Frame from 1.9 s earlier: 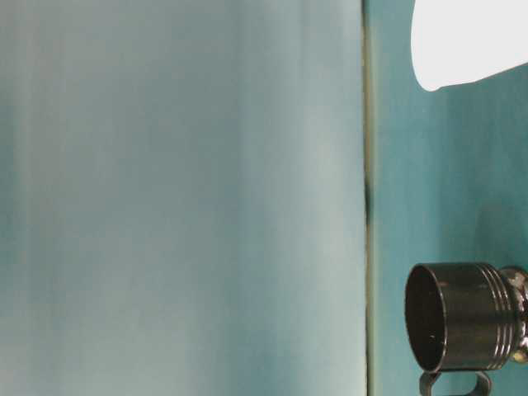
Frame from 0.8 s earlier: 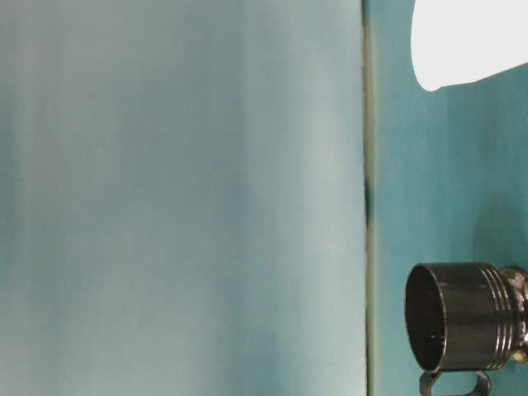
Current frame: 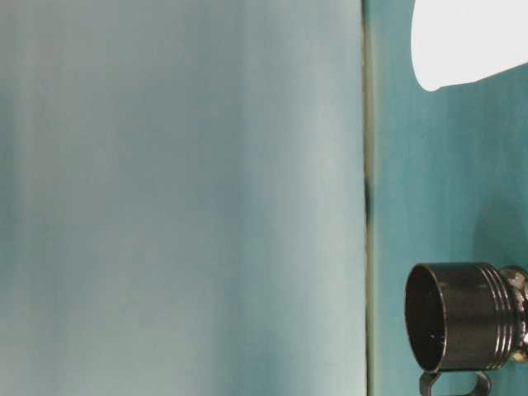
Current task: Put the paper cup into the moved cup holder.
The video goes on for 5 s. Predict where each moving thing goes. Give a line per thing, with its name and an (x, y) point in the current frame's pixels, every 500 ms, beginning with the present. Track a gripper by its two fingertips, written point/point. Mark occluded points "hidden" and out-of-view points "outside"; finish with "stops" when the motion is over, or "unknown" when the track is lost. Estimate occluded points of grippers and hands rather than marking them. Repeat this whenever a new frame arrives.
black metal cup holder with handle: (467, 319) (467, 319) (467, 319) (466, 318) (464, 315) (446, 302) (396, 238) (433, 170) (475, 183) (484, 179) (486, 177)
left gripper: outside outside (423, 371)/(466, 390) (430, 365)/(468, 382) (435, 366)/(458, 377) (425, 357)/(435, 363) (378, 297)/(388, 302) (413, 236)/(423, 241) (460, 246)/(472, 253) (473, 241)/(488, 249) (476, 238)/(491, 246)

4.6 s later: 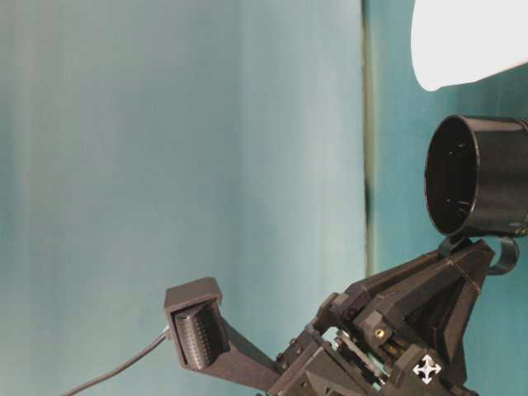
white paper cup: (470, 35) (470, 35) (470, 35) (470, 35) (470, 35) (470, 35) (470, 35) (470, 35) (467, 30) (462, 24) (382, 19)
left gripper: (474, 240)/(489, 247) (476, 238)/(491, 245) (466, 250)/(508, 256) (428, 286)/(477, 299) (381, 346)/(414, 371) (367, 369)/(395, 394) (365, 370)/(392, 394) (366, 371)/(393, 394) (367, 372)/(387, 391) (369, 373)/(379, 384) (370, 374)/(375, 381)
right gripper: outside outside outside outside outside outside outside (461, 26)/(454, 10) (455, 19)/(449, 7) (447, 10)/(444, 2) (331, 11)/(330, 5)

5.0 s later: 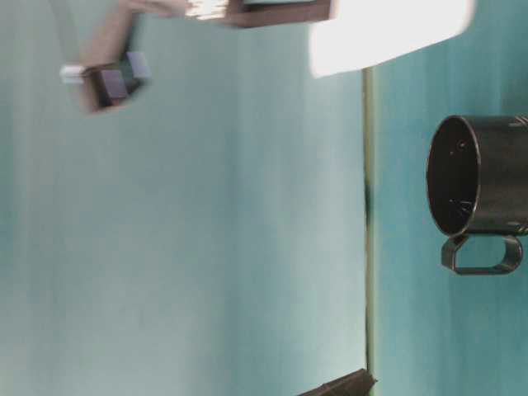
white paper cup: (384, 17) (290, 86) (332, 152) (387, 167) (419, 174) (433, 173) (436, 175) (439, 176) stops
right gripper: (332, 10)/(332, 4) (234, 80)/(241, 68) (279, 141)/(281, 130) (350, 157)/(350, 146) (390, 165)/(390, 155) (406, 163)/(406, 155) (412, 162)/(410, 152) (417, 174)/(407, 146) (407, 170)/(394, 136) (381, 150)/(376, 125) (355, 129)/(358, 114)

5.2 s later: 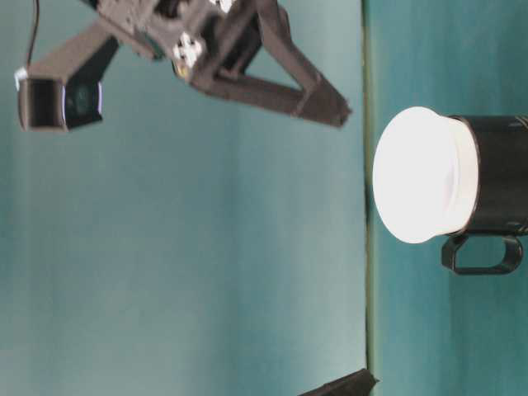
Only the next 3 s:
right gripper: (344, 120)/(350, 110) (336, 79)/(343, 67) (328, 38)/(336, 24) stops

